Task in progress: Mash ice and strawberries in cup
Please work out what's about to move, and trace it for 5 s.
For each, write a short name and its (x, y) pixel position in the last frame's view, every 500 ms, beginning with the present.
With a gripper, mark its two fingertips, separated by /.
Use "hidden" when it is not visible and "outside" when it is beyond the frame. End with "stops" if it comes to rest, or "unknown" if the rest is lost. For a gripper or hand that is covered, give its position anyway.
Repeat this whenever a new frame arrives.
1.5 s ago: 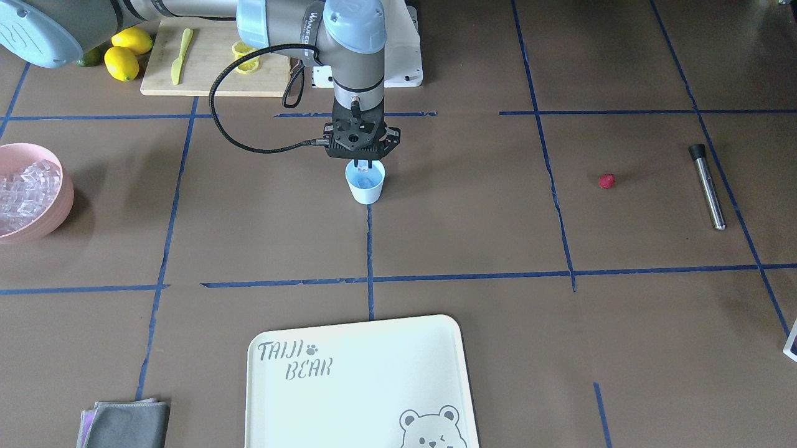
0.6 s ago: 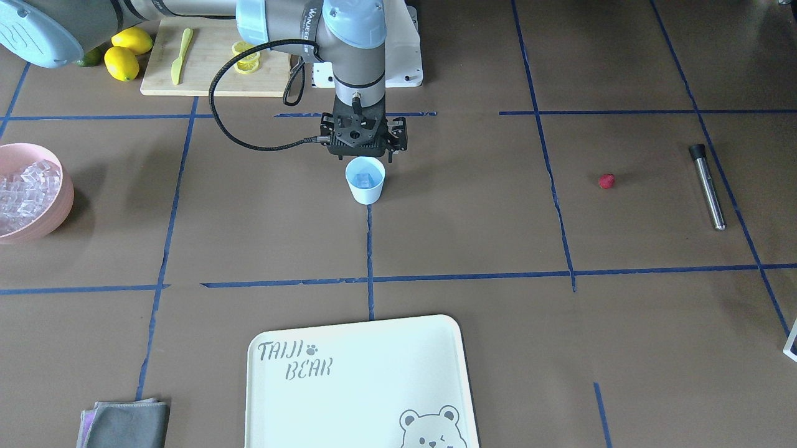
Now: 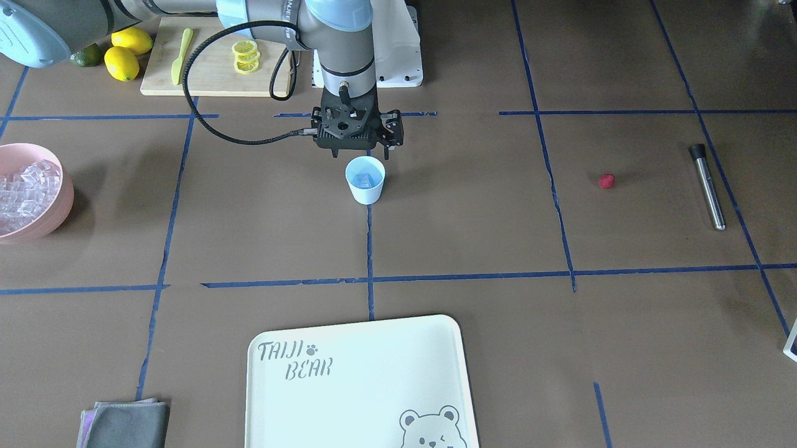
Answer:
red strawberry: (606, 182) (606, 182) (606, 182) (606, 182) (606, 182) (606, 182) (606, 182) (606, 181) (606, 180) (588, 172) (535, 158)
robot's left gripper: outside (760, 139)/(713, 135) (676, 156)/(635, 157) (635, 180)/(597, 180) (622, 185)/(586, 186) (626, 182)/(590, 184) (627, 180)/(593, 183) (622, 182)/(591, 184) (615, 184)/(594, 185) (600, 174)/(587, 175) (534, 157)/(520, 158)
robot's right gripper: (384, 160)/(338, 158) (319, 179)/(267, 177) (193, 204)/(131, 207) (83, 207)/(16, 215) (50, 203)/outside (49, 203)/outside (50, 203)/outside (50, 203)/outside (50, 202)/outside (49, 199)/outside (35, 198)/outside

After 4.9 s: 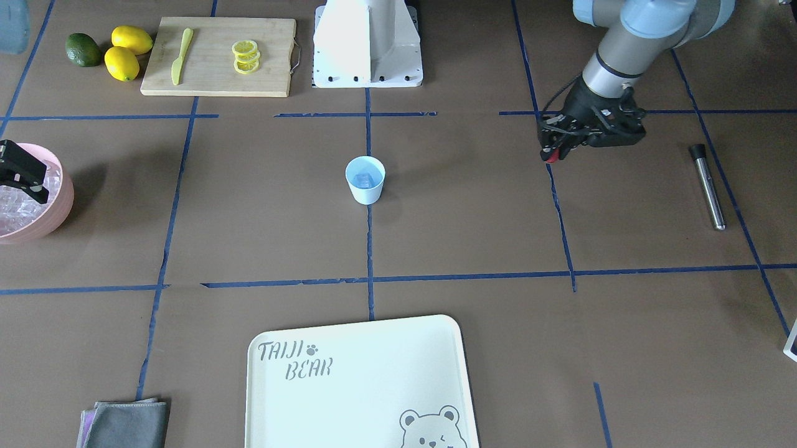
red strawberry: (553, 157) (477, 162) (402, 168) (364, 170) (364, 170) (363, 172) (362, 177) (362, 182) stops
robot's left gripper: (561, 159)/(547, 160) (449, 148)/(434, 150) (377, 166)/(361, 168) (370, 176)/(356, 178) (371, 175)/(356, 178) (368, 171)/(353, 173) (380, 167)/(344, 172) (392, 171)/(349, 177) (460, 185)/(417, 190) (564, 185)/(517, 187) (686, 182)/(636, 180)
robot's right gripper: (42, 198)/outside outside outside outside outside outside outside outside outside outside outside

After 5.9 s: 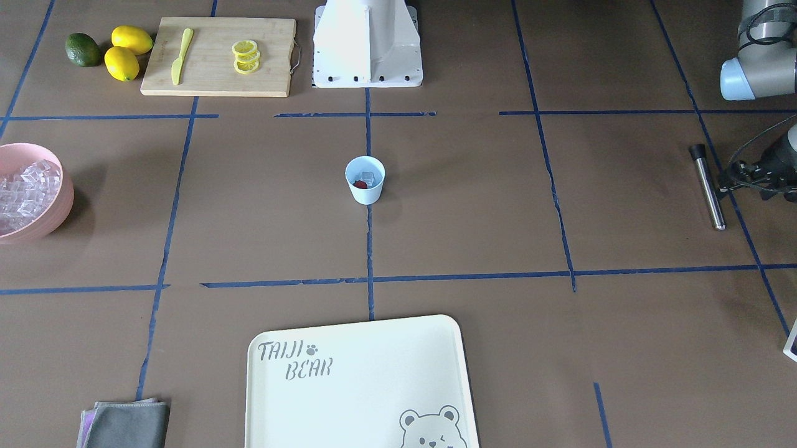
steel muddler with black tip: (709, 187) (709, 187) (709, 187) (709, 187) (710, 187) (711, 187) (700, 181) (689, 175) (649, 166) (576, 154) (503, 142)
robot's left gripper: (759, 196)/(717, 194) (751, 200)/(712, 201) (737, 199)/(698, 199) (735, 199)/(696, 200) (734, 201)/(696, 202) (724, 203)/(699, 204) (710, 204)/(698, 204) (698, 193)/(684, 191) (662, 196)/(645, 192) (574, 196)/(556, 191) (501, 154)/(483, 147)

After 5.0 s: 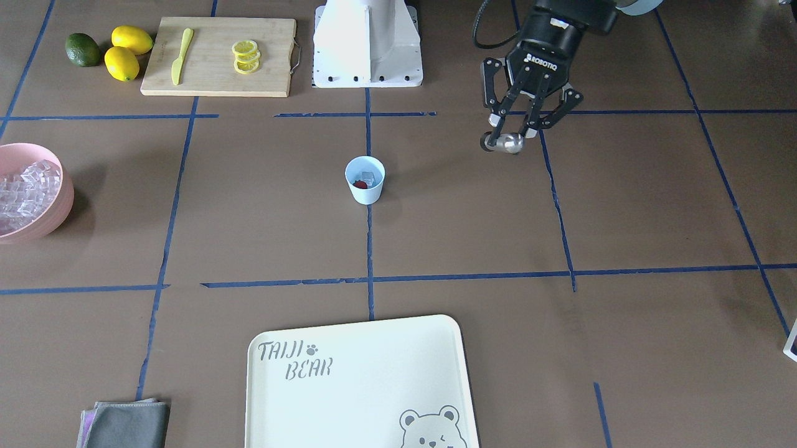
steel muddler with black tip: (501, 142) (451, 137) (419, 128) (400, 121) (384, 123) (374, 136) (369, 149) (369, 156) stops
robot's left gripper: (499, 153)/(480, 145) (443, 140)/(427, 131) (426, 138)/(411, 130) (402, 126)/(387, 120) (388, 129)/(373, 121) (372, 140)/(358, 132) (373, 154)/(358, 146) (369, 161)/(355, 154) (371, 169)/(357, 162) stops

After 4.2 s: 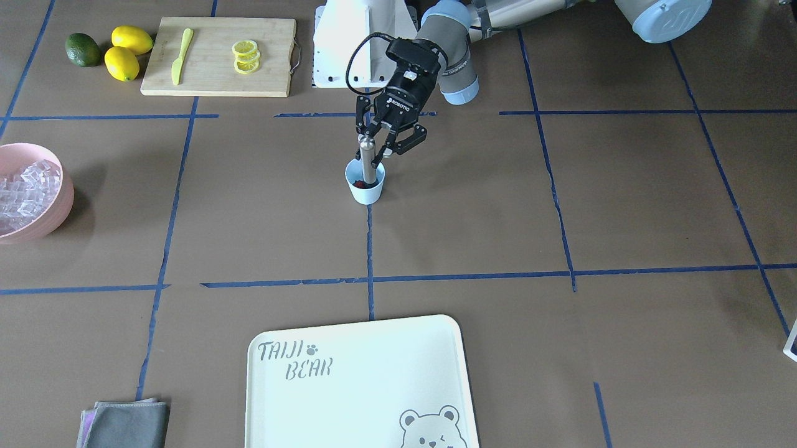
steel muddler with black tip: (369, 165) (367, 161) (366, 157) (380, 145) (410, 125) (482, 138) (562, 159) (641, 178) (674, 177) (705, 176) (710, 178)
robot's left gripper: (371, 170)/(357, 163) (371, 173)/(358, 166) (369, 165)/(355, 157) (369, 128)/(354, 117) (405, 119)/(389, 106) (474, 186)/(459, 175) (552, 216)/(539, 212) (649, 201)/(637, 201) (690, 194)/(677, 193) (710, 195)/(697, 194) (718, 198)/(705, 198)

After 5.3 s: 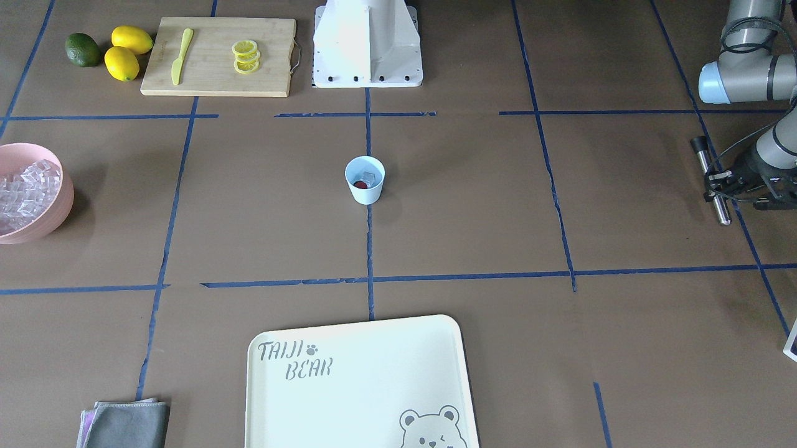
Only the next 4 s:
robot's left gripper: (718, 198)/(706, 199) (731, 199)/(705, 201) (744, 198)/(702, 200) (788, 185)/(743, 182) outside outside stops

